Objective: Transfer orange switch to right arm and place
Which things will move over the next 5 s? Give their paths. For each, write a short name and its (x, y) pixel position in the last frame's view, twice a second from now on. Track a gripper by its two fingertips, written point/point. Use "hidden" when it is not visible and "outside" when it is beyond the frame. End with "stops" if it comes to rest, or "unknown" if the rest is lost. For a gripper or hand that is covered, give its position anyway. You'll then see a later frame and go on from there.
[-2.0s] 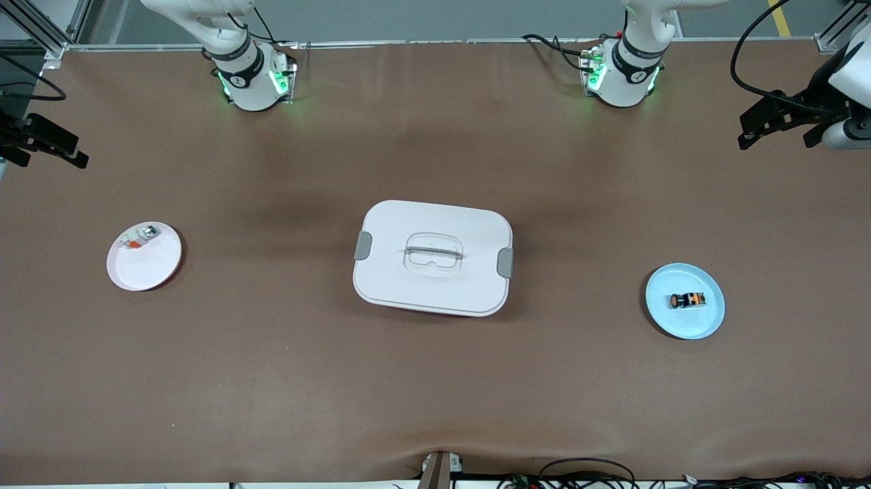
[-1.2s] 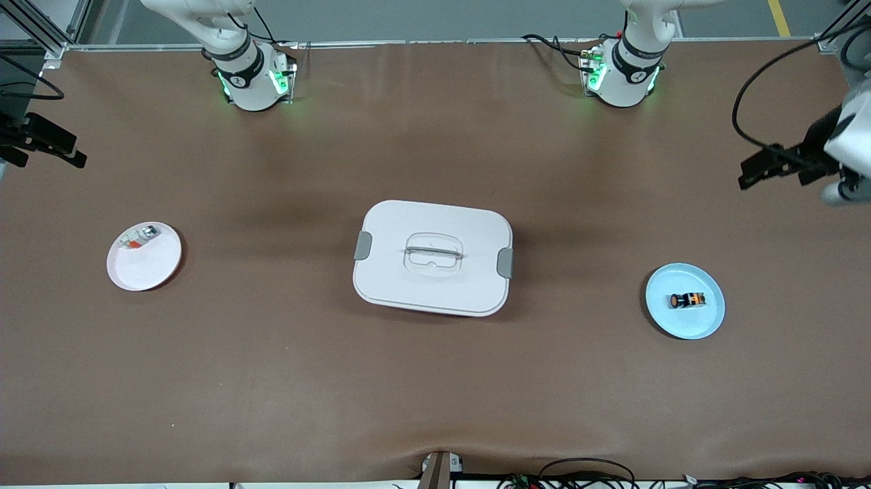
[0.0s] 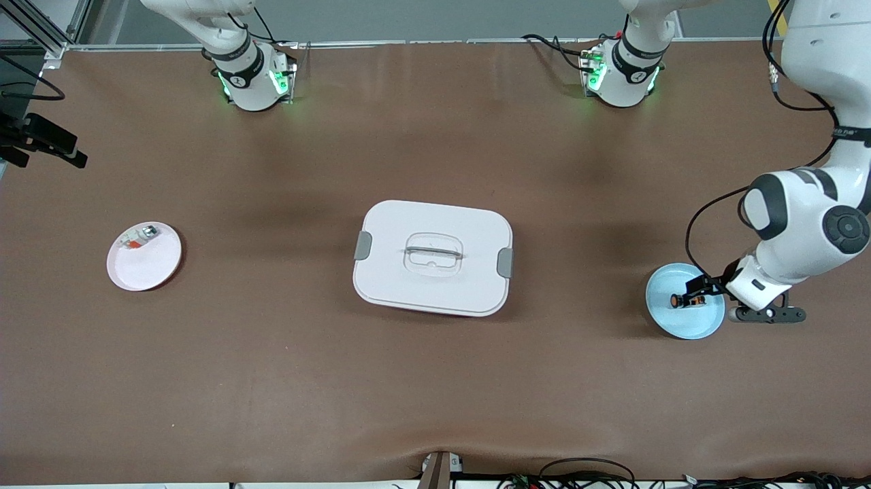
orange and black switch: (687, 300) (687, 300) (687, 300) (687, 300) (691, 297) (668, 283) (617, 258) (567, 234) (509, 208) (447, 194) (406, 192)
robot's left gripper: (692, 296)/(731, 297) (680, 300)/(717, 301) (674, 301)/(710, 302) (674, 303)/(701, 304) (678, 308)/(705, 309) (684, 296)/(715, 299) (649, 276)/(681, 272) (564, 247)/(592, 232) (496, 218)/(519, 195) (437, 218)/(451, 187) (399, 216)/(406, 183)
robot's right gripper: (29, 162)/(83, 163) (29, 162)/(83, 163) (29, 162)/(83, 163) (29, 162)/(83, 163) (29, 162)/(83, 163) (29, 162)/(83, 163) (29, 162)/(83, 163) (29, 162)/(83, 163) (24, 163)/(79, 164) (26, 174)/(79, 177) (39, 203)/(89, 206)

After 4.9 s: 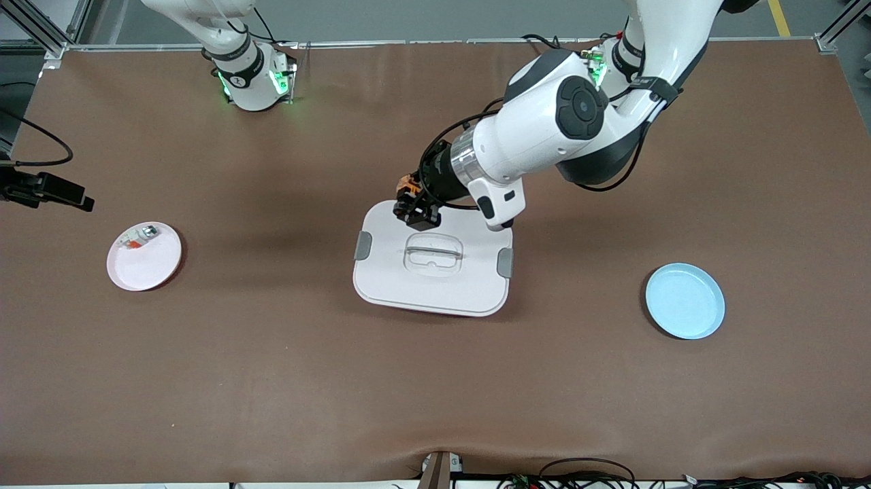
orange and black switch: (407, 192) (396, 194) (390, 195) stops
robot's left gripper: (401, 216)/(409, 183) (391, 218)/(397, 184) (385, 221)/(391, 187) (384, 223)/(389, 189) stops
robot's right gripper: (40, 203)/(90, 206) (49, 212)/(98, 216) (82, 223)/(126, 225) (156, 225)/(179, 223) (205, 209)/(227, 199) (267, 214)/(293, 202) (310, 207)/(340, 197) (339, 206)/(370, 198) (354, 205)/(386, 196) (365, 208)/(397, 199) (372, 209)/(402, 200)

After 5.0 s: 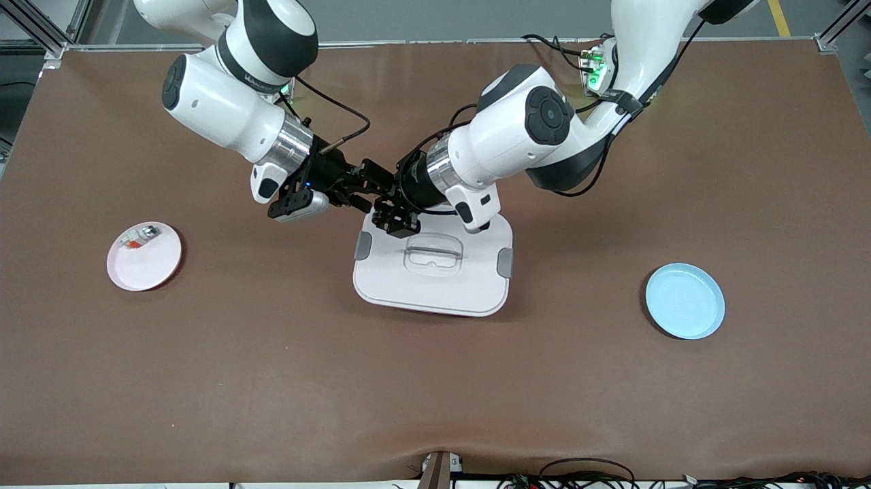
orange and black switch: (385, 200) (385, 200) (385, 200) (363, 225) (286, 238) (204, 238) (166, 233) (154, 233) (133, 236) (133, 244) (143, 251)
robot's left gripper: (380, 225)/(385, 192) (379, 225)/(384, 192) (379, 227)/(384, 192) (404, 246)/(409, 199) (495, 237)/(512, 194) (612, 235)/(648, 206) (702, 219)/(750, 209) (716, 187)/(772, 180) (718, 164)/(774, 158) (707, 161)/(764, 156) (707, 161)/(764, 156)
robot's right gripper: (372, 209)/(402, 200) (385, 208)/(400, 203) (385, 209)/(399, 205) (367, 224)/(382, 218) (282, 238)/(297, 228) (200, 242)/(212, 227) (153, 238)/(163, 221) (148, 242)/(156, 226) (123, 246)/(131, 230) (128, 253)/(134, 239) (142, 262)/(148, 248)

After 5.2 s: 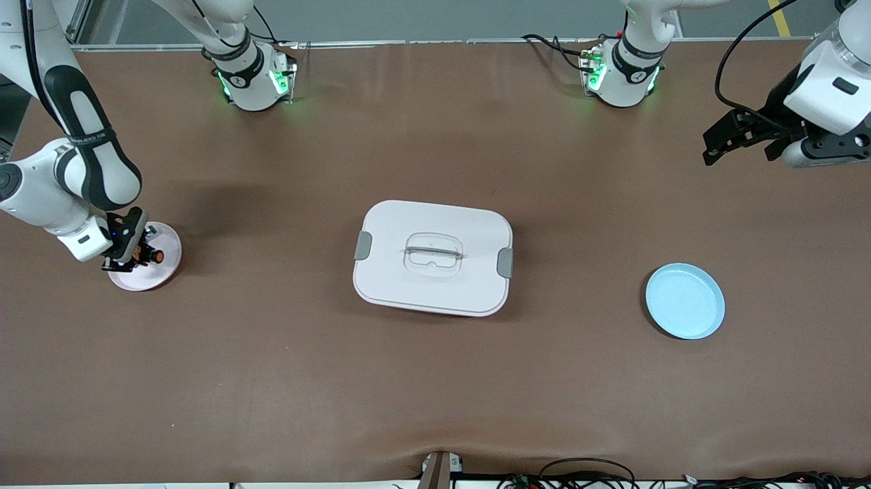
robot's right gripper: (142, 265)/(148, 250) (144, 267)/(150, 253) (146, 269)/(151, 255) (139, 276)/(148, 254) (131, 281)/(146, 249) (107, 278)/(129, 244) (82, 253)/(116, 223) (69, 216)/(114, 201) (64, 194)/(115, 183) (38, 192)/(93, 184) (30, 191)/(86, 185)

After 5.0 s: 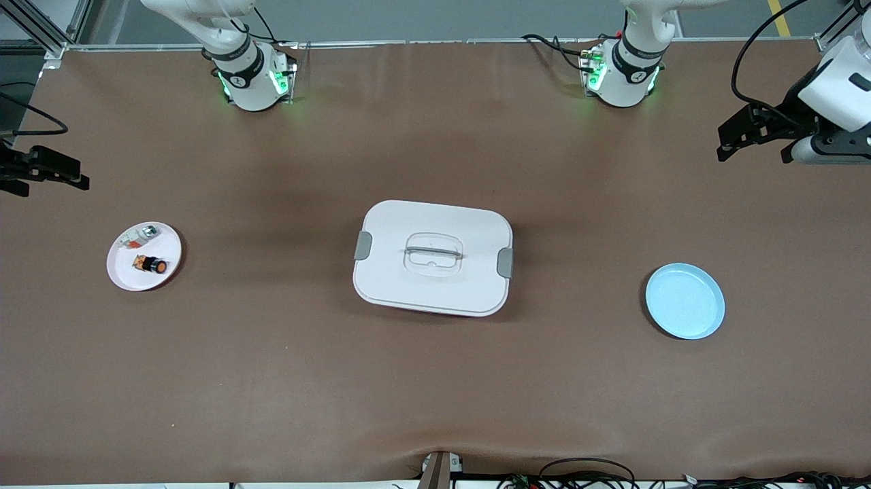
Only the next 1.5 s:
robot's right gripper: (30, 191)/(86, 185) (26, 187)/(82, 183) (23, 170)/(78, 174) (32, 157)/(89, 159)

